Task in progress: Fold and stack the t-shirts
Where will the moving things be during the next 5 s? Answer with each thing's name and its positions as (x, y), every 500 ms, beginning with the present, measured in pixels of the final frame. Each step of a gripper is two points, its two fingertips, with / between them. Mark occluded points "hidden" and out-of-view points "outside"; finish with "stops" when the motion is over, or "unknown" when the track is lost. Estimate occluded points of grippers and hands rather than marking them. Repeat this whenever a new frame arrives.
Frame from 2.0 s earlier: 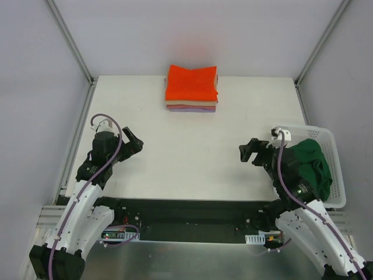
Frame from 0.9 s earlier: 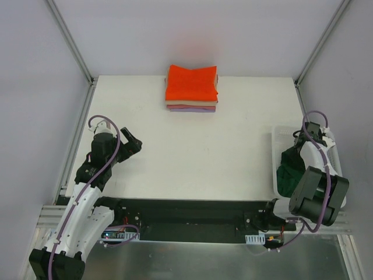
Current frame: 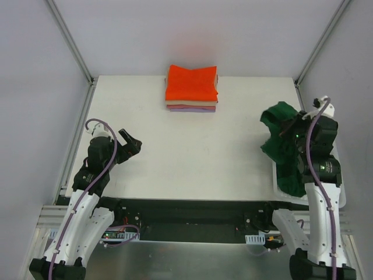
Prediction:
dark green t-shirt: (290, 147) (225, 128) (161, 129) (194, 146) (208, 154) (208, 154) (208, 154) (208, 154) (209, 154) (204, 151) (201, 139)
robot's left gripper: (123, 151)/(140, 142) (126, 151)/(142, 142) (116, 155)/(132, 144) (118, 162)/(135, 150) (133, 166)/(148, 156) (137, 174)/(146, 167) (146, 171)/(146, 171) (146, 169)/(146, 168) (145, 169)/(145, 169) (141, 152)/(142, 152) (119, 110)/(120, 110)
robot's right gripper: (282, 122)/(282, 122) (204, 92)/(204, 92) (174, 81)/(174, 81) (241, 139)/(257, 139) (214, 146)/(233, 141) (199, 148)/(216, 141) (200, 147)/(218, 141) (197, 150)/(214, 143) (215, 147)/(221, 145) (239, 136)/(239, 136) (268, 115)/(268, 115)

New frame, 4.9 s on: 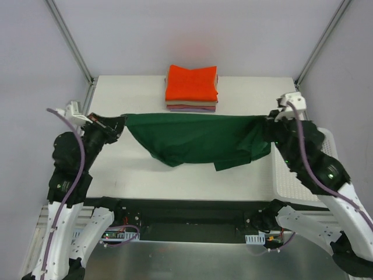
dark green t-shirt: (202, 138) (195, 144) (179, 169) (175, 174) (175, 174) (175, 174) (176, 174) (179, 158) (195, 147) (211, 160) (202, 150)
robot's left gripper: (125, 116)/(125, 116) (82, 100)/(82, 100) (121, 100)/(121, 100) (124, 133)/(124, 133) (124, 133)/(124, 133) (125, 133)/(125, 133) (124, 132)/(124, 131) (113, 111)/(113, 110) (75, 99)/(75, 99) (51, 114)/(52, 114) (120, 83)/(120, 83)
robot's right gripper: (264, 116)/(264, 116) (292, 106)/(292, 106) (211, 105)/(218, 100) (211, 134)/(229, 130) (221, 134)/(236, 135) (221, 137)/(231, 137) (232, 132)/(232, 132) (251, 105)/(251, 105) (302, 85)/(302, 85) (342, 94)/(342, 94) (258, 63)/(258, 63)

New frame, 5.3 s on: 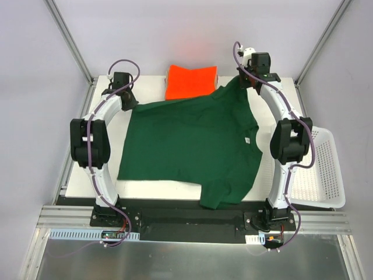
dark green t-shirt: (195, 142) (192, 143) (191, 148) (191, 151) stops
robot's left gripper: (133, 106)/(133, 106) (133, 105)/(133, 105) (130, 109)/(130, 109) (127, 118)/(127, 117) (115, 121)/(132, 112) (135, 123)/(148, 114) (134, 124)/(147, 115) stops
robot's right gripper: (241, 82)/(241, 82) (238, 90)/(238, 90) (243, 111)/(243, 111) (239, 137)/(242, 136) (222, 136)/(240, 132) (210, 130)/(226, 129) (207, 136)/(222, 134) (195, 156)/(208, 148) (206, 130)/(222, 129) (203, 133)/(216, 135) (204, 140)/(207, 140)

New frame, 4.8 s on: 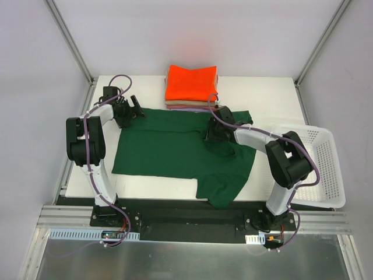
robot's left gripper: (131, 124)/(145, 116) (131, 124)/(145, 116) (130, 124)/(144, 116) (130, 125)/(143, 116) (128, 125)/(142, 116) (111, 166)/(126, 152) (113, 183)/(120, 171) (116, 173)/(119, 168) (119, 170)/(119, 169) stops
robot's right gripper: (205, 138)/(209, 139) (197, 145)/(203, 145) (205, 140)/(223, 143) (219, 136)/(236, 142) (220, 133)/(237, 137) (225, 149)/(245, 147) (229, 158)/(249, 157) (230, 158)/(249, 157) (227, 164)/(246, 161) (217, 196)/(230, 187) (220, 197)/(227, 193)

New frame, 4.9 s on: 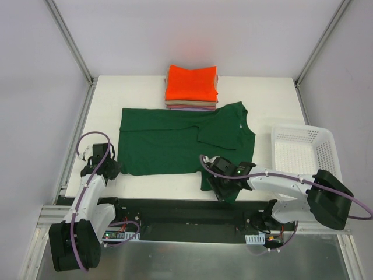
dark green t-shirt: (190, 146) (190, 148) (189, 150) (188, 146) (188, 139) (186, 136) (185, 135) (185, 135) (185, 135) (196, 140) (202, 145)
robot's left gripper: (119, 170)/(119, 169) (116, 170)/(117, 170) (113, 169)/(113, 169) (113, 158)/(114, 157) (113, 146)/(114, 146) (115, 139)/(115, 139) (115, 138)/(115, 137) (111, 134)/(124, 119) (137, 133)/(151, 122) (154, 167)/(171, 158) (152, 162)/(169, 155)
robot's right gripper: (219, 198)/(227, 193) (226, 196)/(226, 196) (229, 200)/(229, 200) (228, 168)/(228, 168) (230, 142)/(230, 142) (231, 130)/(231, 130) (231, 123)/(231, 123) (225, 120)/(243, 117) (218, 142)/(236, 144) (236, 128)/(251, 135) (237, 112)/(254, 114)

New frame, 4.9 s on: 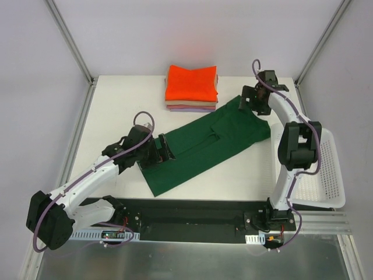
dark green t-shirt: (202, 145) (202, 145) (202, 145) (202, 145) (198, 146) (197, 146) (207, 141) (209, 139) stops
robot's left gripper: (156, 164)/(174, 157) (127, 159)/(141, 149) (135, 159)/(143, 153) (139, 157)/(140, 156) (133, 163)/(133, 163) (131, 161)/(131, 161) (155, 136)/(155, 135) (175, 125)/(176, 125) (182, 124)/(182, 124) (173, 124)/(189, 118) (157, 136)/(173, 130)
robot's right gripper: (240, 110)/(257, 114) (166, 178)/(179, 163) (152, 195)/(158, 183) (153, 189)/(156, 183) (157, 192)/(157, 192) (160, 188)/(160, 188) (190, 159)/(190, 159) (208, 149)/(208, 149) (213, 148)/(213, 148) (220, 149)/(238, 149) (204, 162)/(221, 155)

